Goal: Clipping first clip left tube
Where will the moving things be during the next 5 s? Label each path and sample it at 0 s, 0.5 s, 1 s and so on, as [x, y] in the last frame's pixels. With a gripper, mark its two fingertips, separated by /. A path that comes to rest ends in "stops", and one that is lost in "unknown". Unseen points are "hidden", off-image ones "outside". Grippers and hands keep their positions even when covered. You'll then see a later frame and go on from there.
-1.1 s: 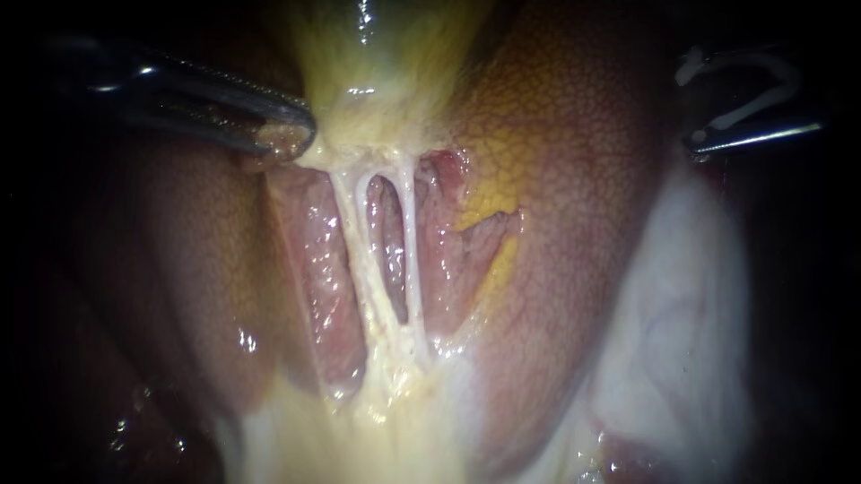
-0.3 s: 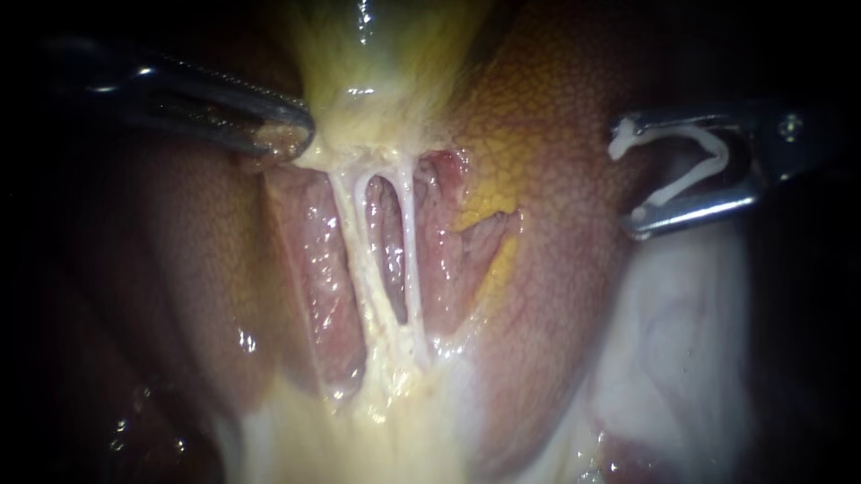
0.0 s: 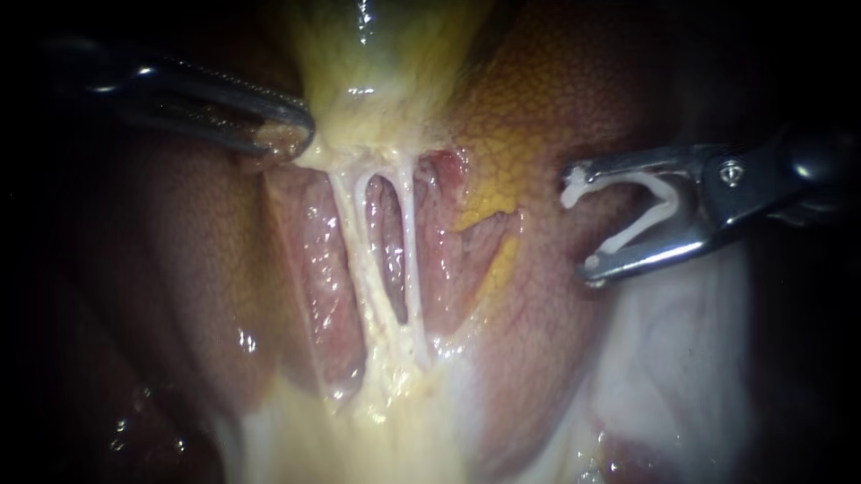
white surgical clip: [623, 212] [556, 262] [496, 292] [451, 304] [439, 308] [446, 312] [449, 312] [438, 306] [425, 305] [436, 301] [461, 294]
right gripper: [566, 173]/[588, 278] [502, 223]/[519, 327] [445, 259]/[461, 356] [404, 268]/[418, 364] [393, 272]/[410, 367] [397, 279]/[423, 374] [398, 279]/[429, 375] [390, 273]/[416, 365] [382, 274]/[402, 364] [393, 270]/[413, 361] [414, 264]/[440, 356]

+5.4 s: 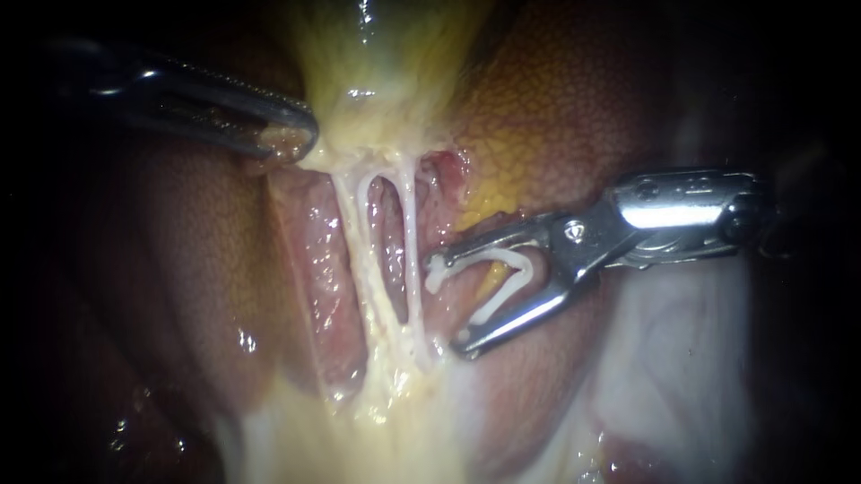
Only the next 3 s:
white surgical clip: [482, 288] [456, 300] [439, 309] [430, 298] [400, 328] [391, 350] [379, 353]
right gripper: [430, 258]/[461, 352] [404, 270]/[435, 364] [387, 280]/[416, 370] [385, 270]/[408, 359] [350, 302]/[386, 393] [332, 327]/[381, 418] [319, 348]/[343, 402]

